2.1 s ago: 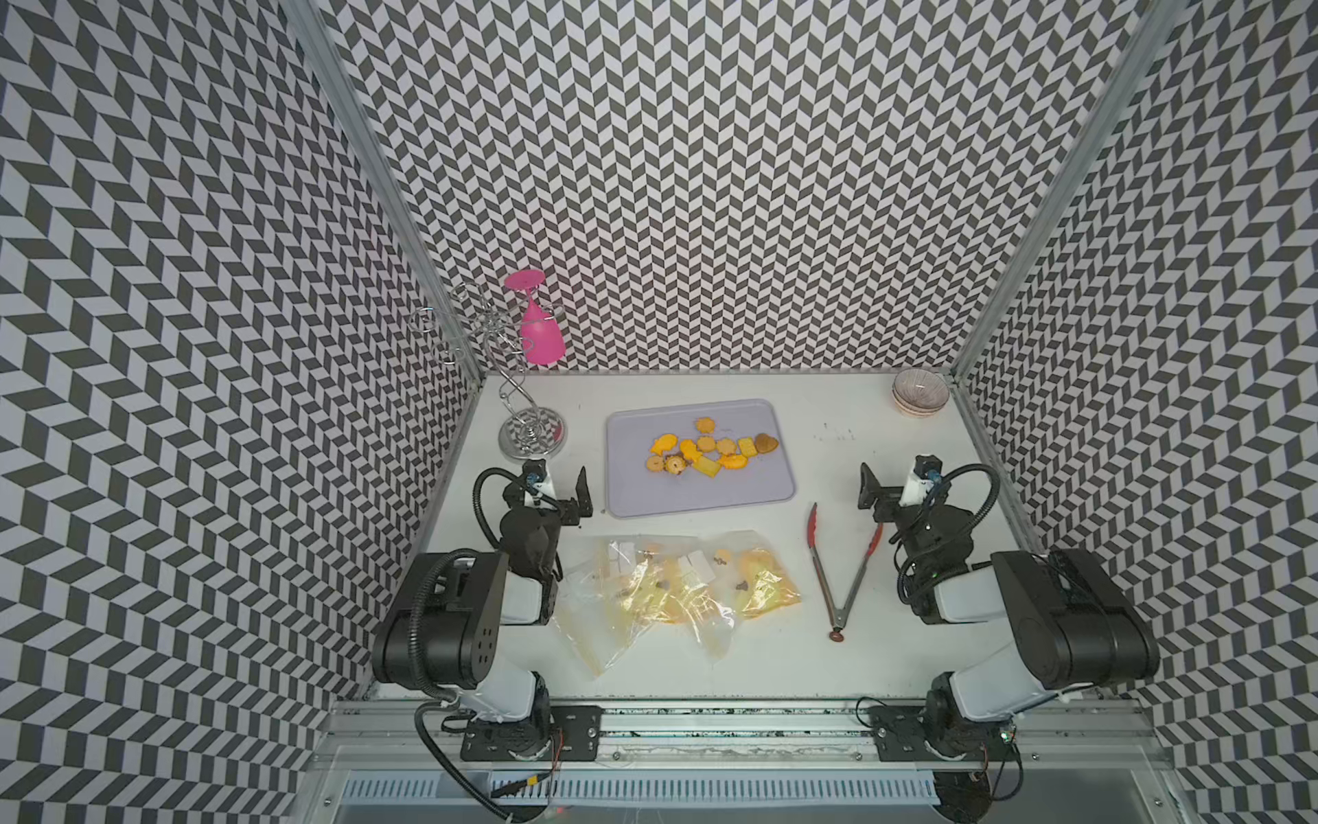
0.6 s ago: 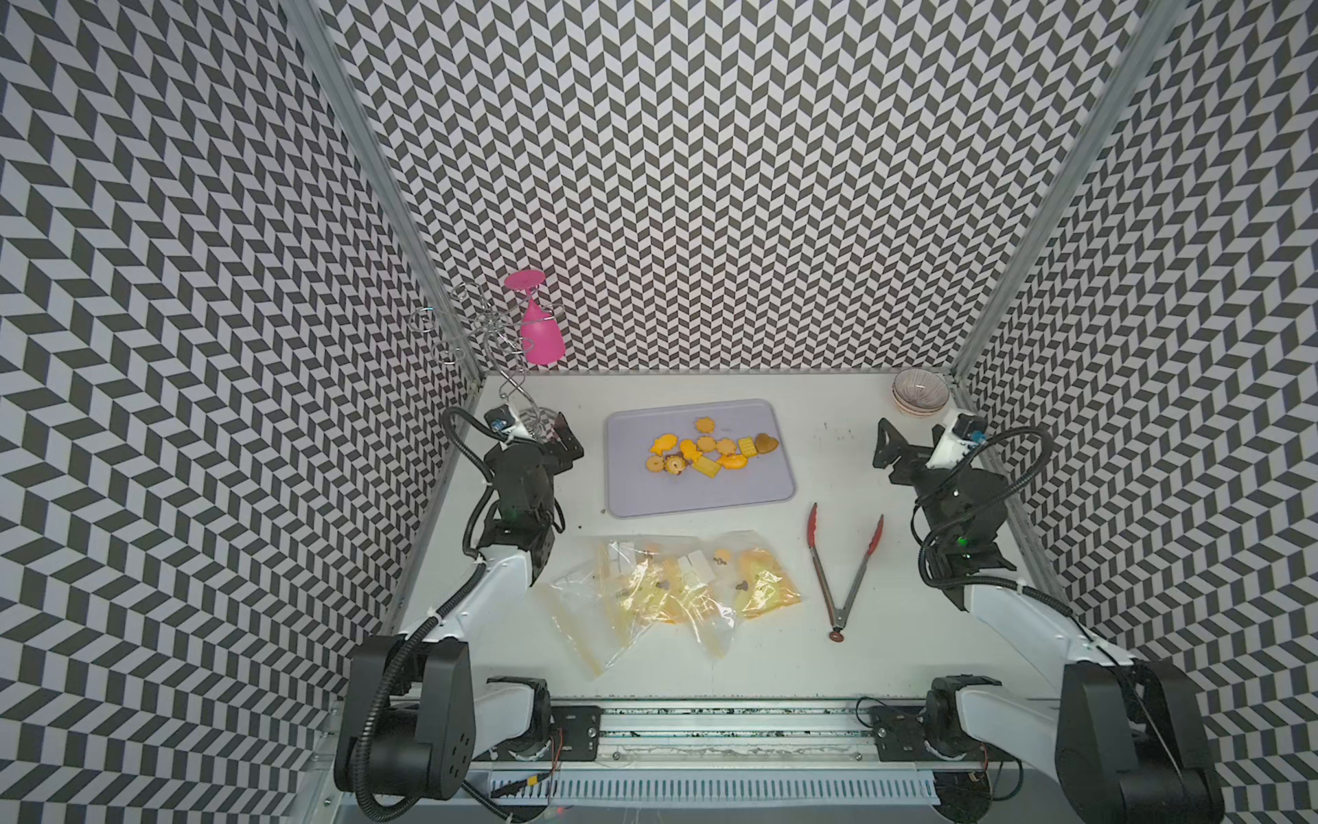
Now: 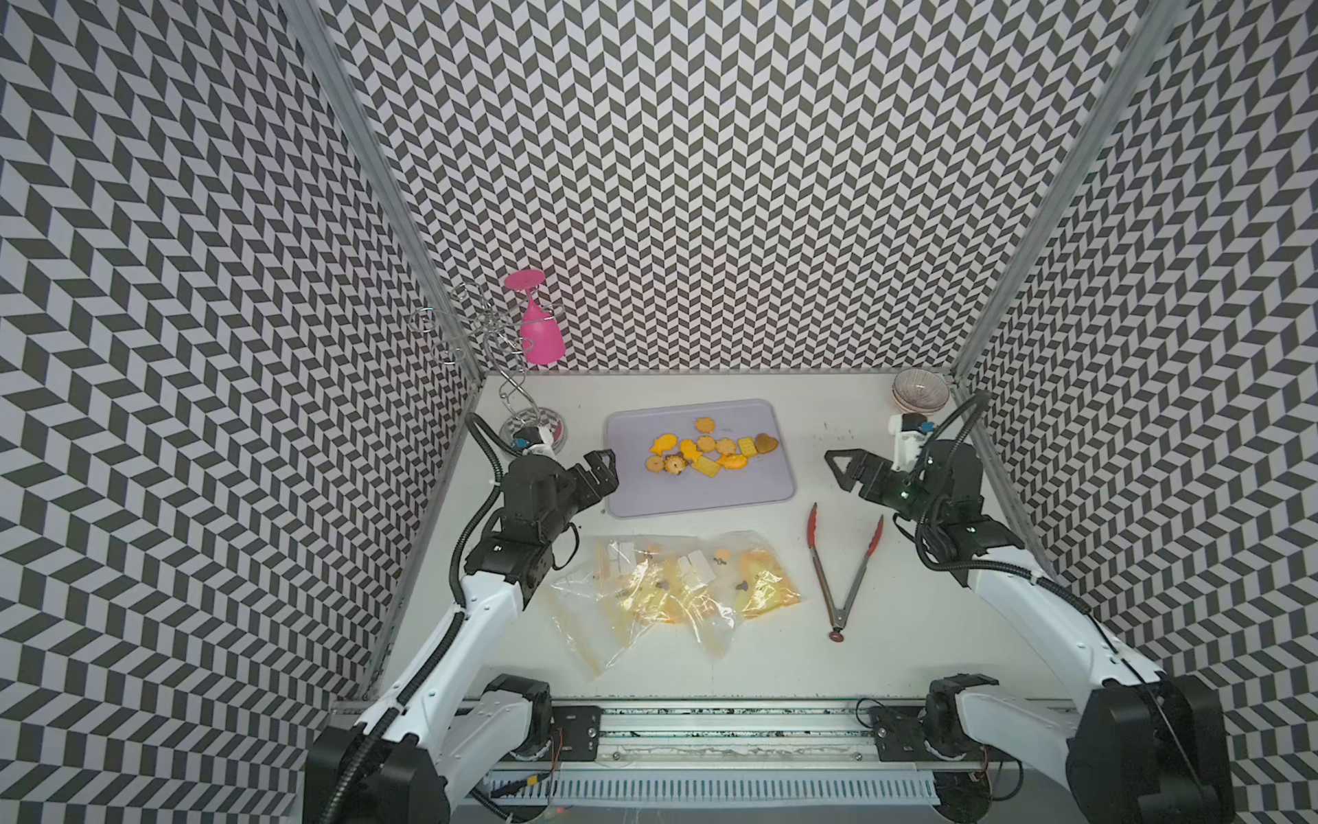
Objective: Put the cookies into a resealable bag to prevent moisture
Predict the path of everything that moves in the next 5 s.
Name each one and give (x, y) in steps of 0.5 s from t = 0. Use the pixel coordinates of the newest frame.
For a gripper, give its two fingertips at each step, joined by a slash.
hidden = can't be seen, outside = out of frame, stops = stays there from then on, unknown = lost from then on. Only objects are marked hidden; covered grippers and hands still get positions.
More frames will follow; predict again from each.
robot's left gripper: (569, 476)/(609, 453) (605, 505)/(647, 491) (603, 521)/(641, 504) (602, 522)/(640, 506) (602, 526)/(640, 509) (638, 545)/(667, 537) (675, 632)/(701, 627) (670, 632)/(692, 623) (668, 599)/(682, 591) (680, 601)/(692, 595) (687, 602)/(699, 597)
robot's right gripper: (825, 456)/(857, 466) (731, 593)/(764, 570) (701, 617)/(735, 594) (698, 616)/(725, 601) (719, 611)/(721, 610) (737, 584)/(739, 583) (769, 571)/(805, 572) (785, 588)/(793, 589) stops

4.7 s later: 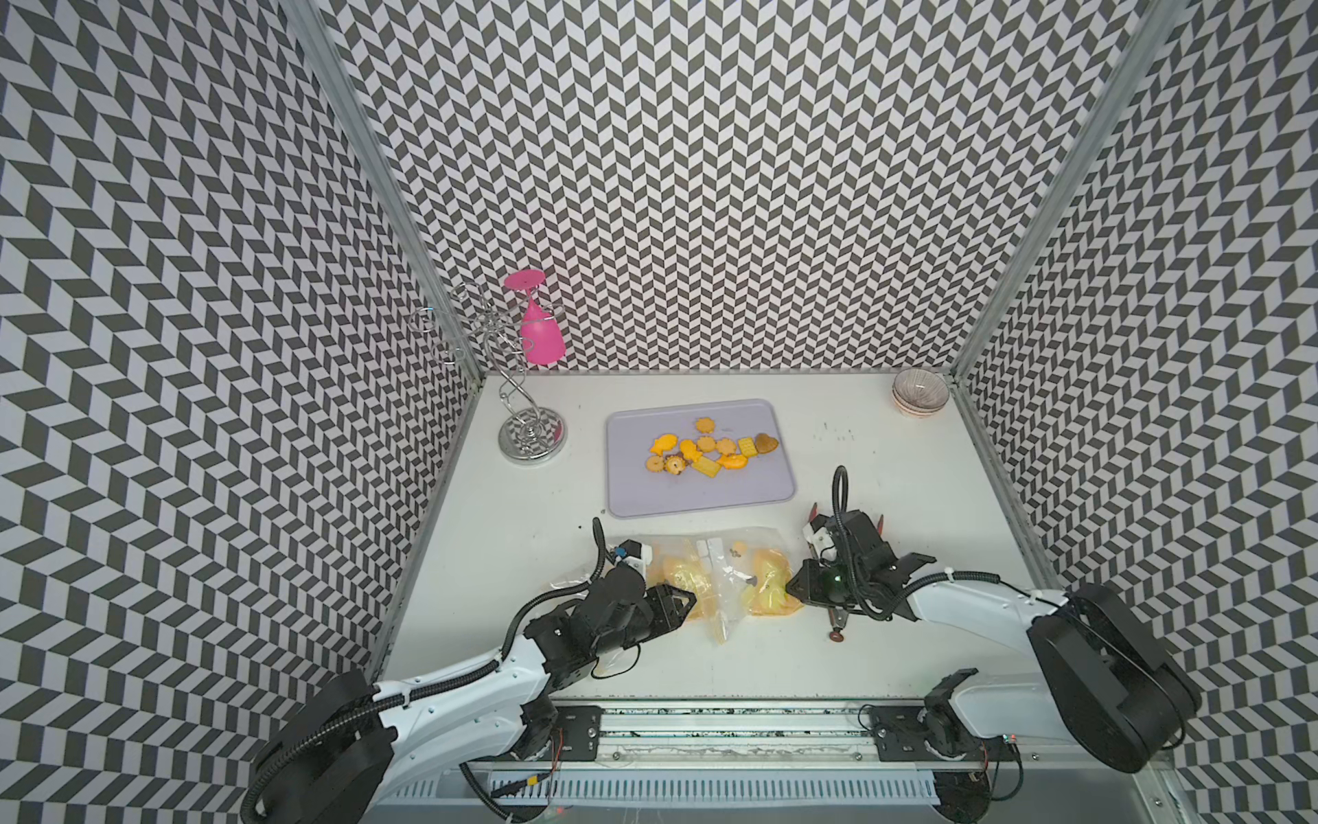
clear resealable bag with a few cookies: (752, 579) (750, 583) (748, 587) (748, 587) (717, 533) (629, 453) (580, 453) (576, 491) (581, 481) (583, 473) (583, 470)
robot's left gripper: (682, 603)/(694, 598) (689, 601)/(700, 597) (692, 603)/(701, 599) (696, 601)/(701, 599) (701, 558)/(702, 558) (598, 406)/(599, 406) (575, 468)/(576, 468) (594, 466)/(595, 465) (606, 462)/(607, 462) stops
robot's right gripper: (787, 589)/(791, 590) (783, 596)/(786, 597) (784, 608)/(785, 609) (784, 608)/(785, 609) (783, 551)/(803, 562) (828, 515)/(867, 527) (832, 543)/(883, 561) (814, 577)/(865, 592) (816, 583)/(868, 598) (812, 579)/(863, 590) (819, 582)/(857, 590)

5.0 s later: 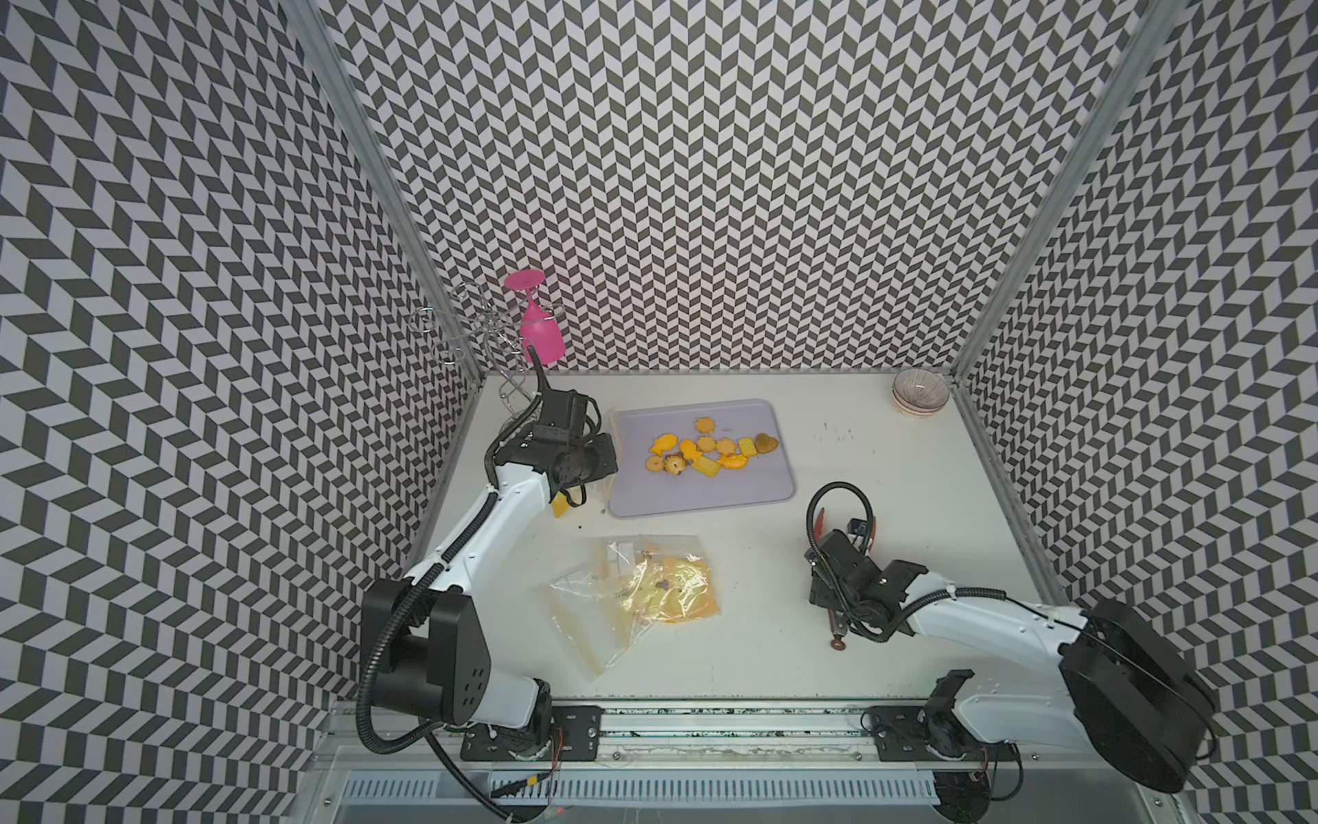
red-tipped metal tongs: (840, 575) (838, 552) (796, 519) (766, 496) (756, 484) (757, 478) (756, 470) (738, 458) (702, 456) (699, 461) (685, 476)
clear resealable bag with a few cookies: (583, 470) (577, 470) (582, 467) (587, 466) (589, 466) (592, 463) (599, 456) (608, 450) stops
oval orange cookie: (733, 461) (733, 461) (733, 461) (733, 461) (729, 461) (729, 459) (727, 451) (704, 433) (663, 430) (667, 440) (655, 456)
robot's left gripper: (604, 460)/(604, 460) (596, 460)/(597, 460) (599, 457)/(600, 457) (611, 457)/(612, 457) (614, 456)/(614, 456) (616, 458)/(616, 458) (620, 447)/(621, 447) (638, 445)/(639, 444) stops
robot's right gripper: (819, 582)/(857, 590) (818, 554)/(856, 560) (772, 514)/(806, 508) (757, 508)/(789, 500) (745, 492)/(775, 483) (746, 488)/(767, 482) (757, 480)/(773, 476) (739, 458)/(751, 456) (698, 461)/(708, 459) (701, 472)/(711, 470) (688, 482)/(697, 474)

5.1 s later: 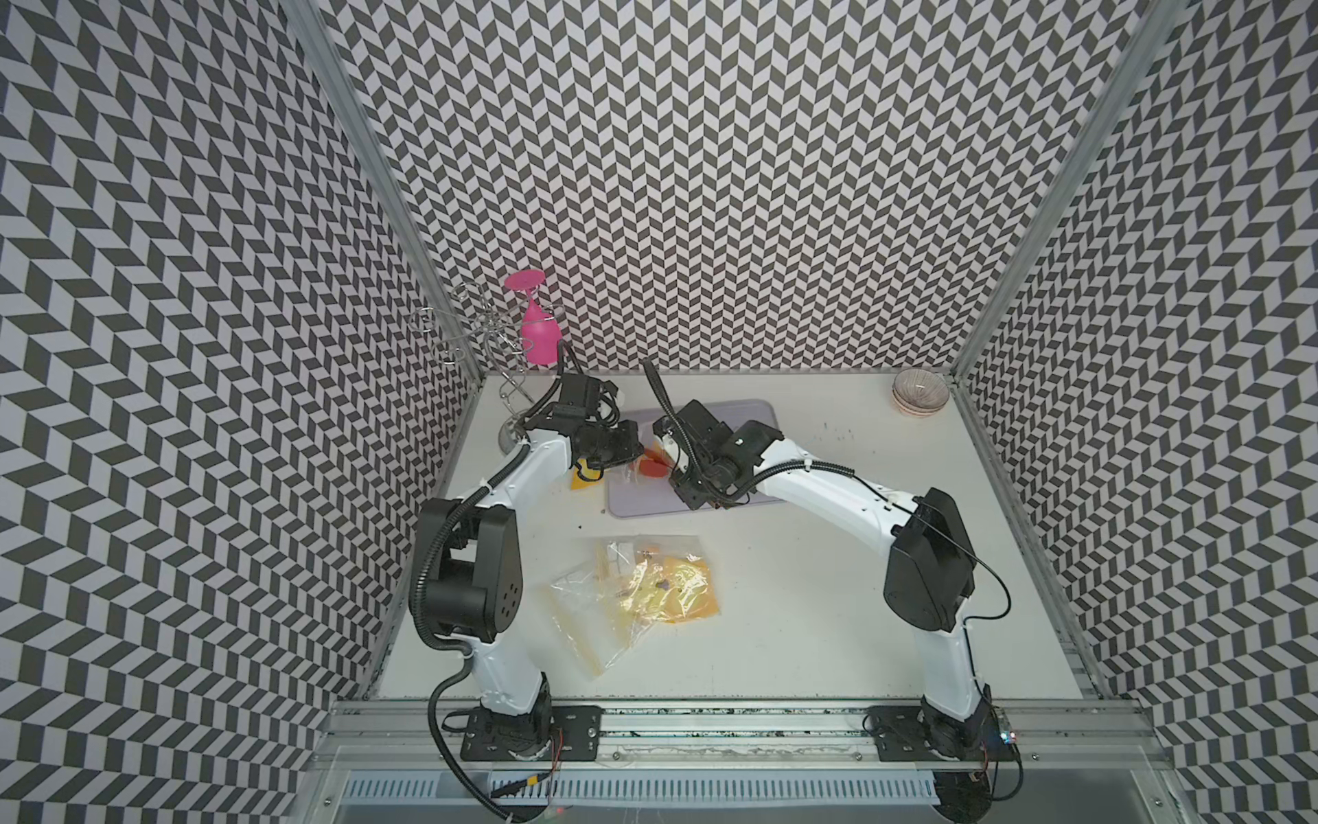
red-tipped metal tongs: (682, 480) (682, 470) (693, 467) (720, 471) (735, 474) (740, 484) (734, 492) (710, 492) (703, 489) (708, 486) (705, 474)
clear resealable bag with a few cookies: (614, 455) (629, 454) (643, 451) (643, 446) (625, 449) (603, 459) (586, 469) (587, 468) stops
oval orange cookie: (651, 459) (647, 458) (643, 458) (637, 460) (621, 467) (593, 481) (571, 492) stops
round cookie with dark centre: hidden hidden hidden (673, 466) (673, 466) (673, 466) (673, 466) (673, 466) (672, 466) (673, 463) (660, 443)
robot's left gripper: (644, 450)/(645, 449) (641, 446)/(642, 446) (638, 447)/(639, 447) (625, 443)/(625, 442) (583, 412)/(584, 412) (552, 435)/(553, 434) (595, 442)/(595, 441) (594, 439)/(595, 438) (593, 438)/(594, 438) (596, 437)/(597, 437) (606, 440)/(607, 440)
robot's right gripper: (686, 484)/(695, 476) (678, 473)/(696, 457) (685, 474)/(703, 459) (731, 488)/(751, 477) (738, 481)/(759, 473) (742, 499)/(766, 491) (724, 504)/(747, 493) (703, 511)/(726, 499) (695, 501)/(718, 491) (705, 500)/(724, 491) (710, 483)/(728, 474)

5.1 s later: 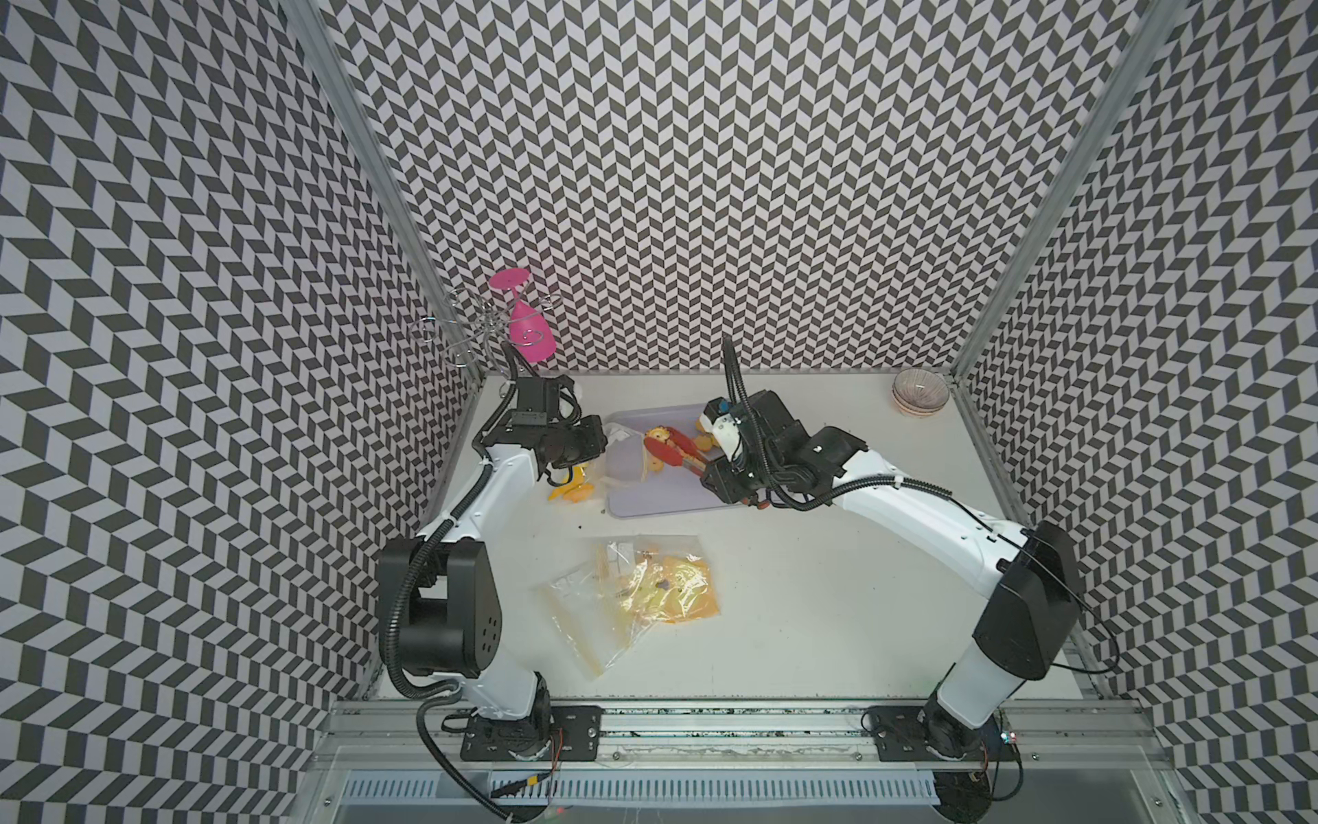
red-tipped metal tongs: (704, 472) (689, 475) (679, 476) (678, 476) (694, 474) (714, 474) (724, 478) (733, 482) (737, 485) (734, 482) (727, 472)
round cookie with dark centre: (657, 439) (643, 447) (633, 451) (625, 461) (608, 473) (593, 480) stops
square yellow cookie: (704, 463) hidden hidden hidden hidden (704, 463) (704, 463) (704, 463) (702, 463) (694, 457) (678, 441)
robot's right gripper: (702, 481)/(719, 472) (674, 482)/(687, 474) (676, 485)/(689, 476) (676, 486)/(689, 478) (673, 488)/(690, 477) (736, 472)/(756, 464) (736, 494)/(762, 484) (731, 494)/(757, 481) (733, 499)/(751, 489) (744, 493)/(759, 486) (723, 482)/(737, 474)

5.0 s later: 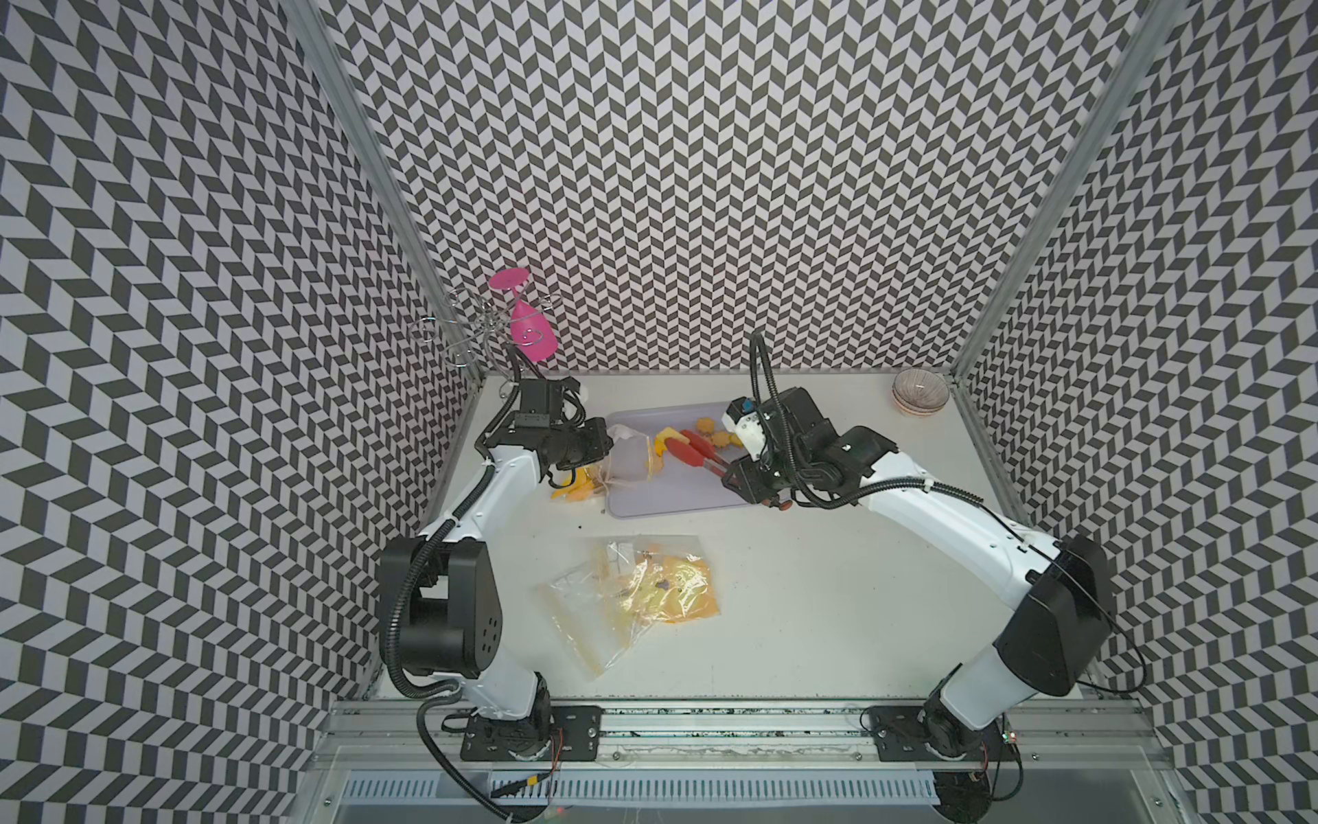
red-tipped metal tongs: (727, 472) (688, 480) (691, 480) (751, 497) (837, 543) (822, 556) stops
clear resealable bag with a few cookies: (603, 461) (603, 461) (603, 461) (603, 461) (604, 461) (615, 453) (658, 449) (728, 521) (760, 556) stops
oval orange cookie: (575, 484) (575, 484) (575, 484) (575, 484) (575, 483) (587, 470) (639, 452) (724, 530) (764, 568) stops
round cookie with dark centre: (589, 482) (589, 482) (589, 482) (589, 482) (589, 482) (597, 472) (644, 455) (726, 538) (764, 578) stops
square yellow cookie: (678, 441) (636, 459) (626, 472) (624, 474) (624, 474) (626, 466) (659, 451) (739, 523) (778, 559) stops
robot's left gripper: (613, 442)/(614, 442) (614, 443)/(614, 442) (614, 442)/(615, 442) (614, 442)/(615, 442) (611, 442)/(611, 442) (603, 429)/(604, 429) (680, 399)/(680, 399) (742, 480)/(743, 480) (746, 505)/(747, 505) (731, 525)/(732, 525) (714, 527)/(714, 527)
robot's right gripper: (723, 482)/(737, 474) (688, 490)/(701, 482) (676, 490)/(696, 479) (746, 506)/(765, 497) (821, 549)/(844, 552) (801, 552)/(851, 561) (831, 481)/(879, 493) (850, 474)/(897, 485) (798, 504)/(835, 499) (766, 558)/(796, 528) (748, 580)/(767, 531)

